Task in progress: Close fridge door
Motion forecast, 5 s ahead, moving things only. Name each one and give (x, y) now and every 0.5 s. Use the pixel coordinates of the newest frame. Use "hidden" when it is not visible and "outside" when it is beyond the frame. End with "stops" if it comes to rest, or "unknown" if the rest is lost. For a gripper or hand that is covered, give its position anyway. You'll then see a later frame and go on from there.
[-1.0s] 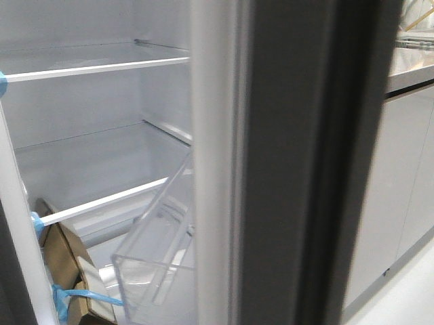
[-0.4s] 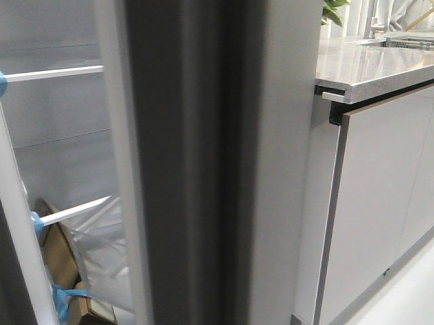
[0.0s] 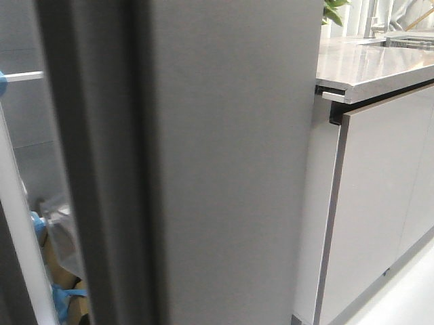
dark gray fridge door: (184, 158) (166, 158) (156, 159) stops

